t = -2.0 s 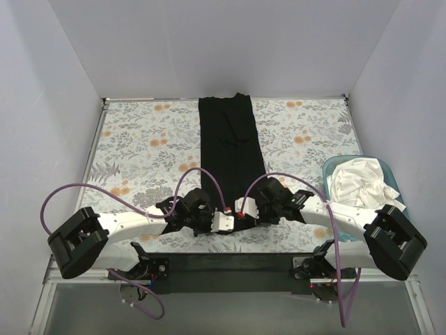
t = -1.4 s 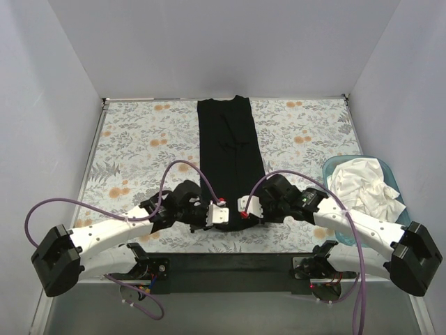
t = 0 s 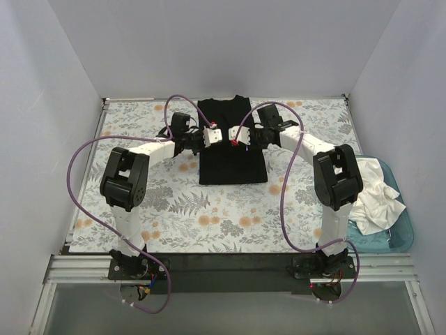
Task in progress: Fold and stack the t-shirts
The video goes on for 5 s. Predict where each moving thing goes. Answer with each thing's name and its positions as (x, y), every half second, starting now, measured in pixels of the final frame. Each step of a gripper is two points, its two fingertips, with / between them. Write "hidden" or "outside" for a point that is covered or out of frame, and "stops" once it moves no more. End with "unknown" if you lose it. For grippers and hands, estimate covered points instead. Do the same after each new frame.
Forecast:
black t-shirt: (230, 142) (230, 141) (230, 140) (230, 141) (229, 141) (228, 141) (228, 148) (230, 162) (230, 176) stops
robot's left gripper: (212, 145)/(213, 146) (211, 142)/(212, 144) (208, 137)/(210, 144) (200, 134)/(204, 143) (209, 168)/(212, 179) (209, 178)/(211, 187) (209, 166)/(209, 168) (208, 167)/(208, 168) (206, 189)/(206, 191) (203, 159)/(203, 160) (203, 166)/(204, 167)
robot's right gripper: (251, 143)/(251, 143) (248, 140)/(248, 140) (250, 143)/(250, 134) (260, 140)/(262, 131) (259, 177)/(258, 167) (260, 182)/(260, 174) (260, 169)/(260, 169) (264, 165)/(264, 165) (268, 191)/(268, 191) (252, 156)/(252, 156) (251, 166)/(251, 166)

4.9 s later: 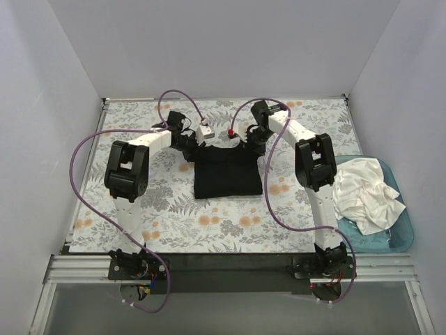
black t-shirt: (227, 172) (226, 198) (225, 209) (226, 209) (226, 209) (225, 210) (225, 211) (225, 210) stops
robot's left gripper: (204, 161)/(204, 162) (203, 181)/(205, 189) (226, 180)/(227, 190) (228, 187)/(228, 193) (229, 193)/(229, 194) (225, 199)/(225, 200) (228, 198)/(228, 200) (228, 191)/(228, 193) (230, 179)/(230, 181) stops
robot's right gripper: (250, 161)/(250, 161) (253, 195)/(253, 195) (252, 192)/(252, 192) (254, 192)/(254, 192) (254, 194)/(254, 194) (253, 189)/(254, 184) (234, 175)/(234, 174) (228, 192)/(228, 192) (230, 196)/(230, 195) (229, 191)/(230, 190) (233, 190)/(233, 189)

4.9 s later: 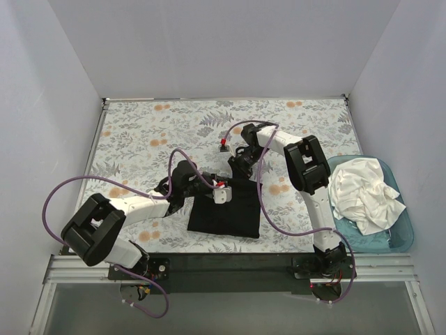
black t-shirt: (226, 207) (226, 205) (227, 202) (227, 202) (228, 201) (228, 200) (228, 200) (228, 200) (228, 195) (229, 188) (230, 180)
robot's left gripper: (229, 178)/(229, 179) (232, 174)/(232, 176) (232, 172)/(233, 174) (231, 166)/(232, 175) (227, 159)/(229, 169) (196, 146)/(203, 153) (199, 164)/(205, 166) (206, 167)/(211, 170) (207, 173)/(207, 173) (201, 162)/(202, 162) (199, 159)/(200, 160)
robot's right gripper: (233, 190)/(234, 188) (233, 191)/(233, 190) (234, 191)/(235, 190) (239, 185)/(241, 180) (245, 163)/(248, 156) (264, 167)/(271, 161) (258, 180)/(263, 177) (259, 182)/(262, 180) (262, 180)/(262, 180) (263, 167)/(263, 167) (260, 158)/(260, 158)

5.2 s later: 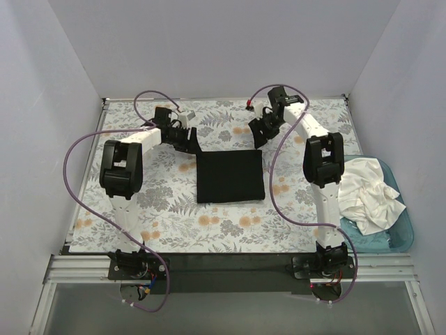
black t-shirt: (230, 177) (230, 177) (230, 177) (231, 178) (232, 178) (243, 173) (259, 164) (289, 145) (310, 130) (313, 129) (314, 129)
robot's left gripper: (194, 151)/(202, 153) (211, 155)/(221, 153) (217, 197)/(226, 186) (209, 195)/(215, 183) (186, 153)/(199, 150) (165, 154)/(182, 148) (165, 154)/(182, 148) (168, 156)/(184, 150) stops
robot's right gripper: (256, 147)/(263, 142) (244, 153)/(252, 146) (238, 194)/(244, 198) (251, 197)/(255, 201) (262, 161)/(278, 151) (228, 188)/(242, 173) (256, 173)/(271, 162) (293, 147)/(308, 138) (314, 139)/(330, 129) (317, 136)/(334, 129) (300, 123)/(315, 115)

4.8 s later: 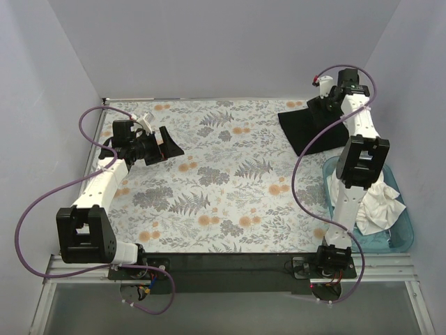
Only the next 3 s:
black t-shirt: (313, 129) (316, 129) (319, 129) (325, 127) (328, 126) stops
robot's left gripper: (167, 158)/(184, 152) (167, 157)/(183, 151) (167, 158)/(183, 152) (166, 160)/(183, 154) (166, 162)/(183, 156) (161, 128)/(179, 124) (160, 157)/(179, 154)
robot's right gripper: (314, 125)/(332, 117) (283, 135)/(288, 131) (280, 144)/(283, 142) (287, 134)/(292, 132) (289, 127)/(302, 122) (290, 95)/(310, 86) (288, 169)/(305, 160)

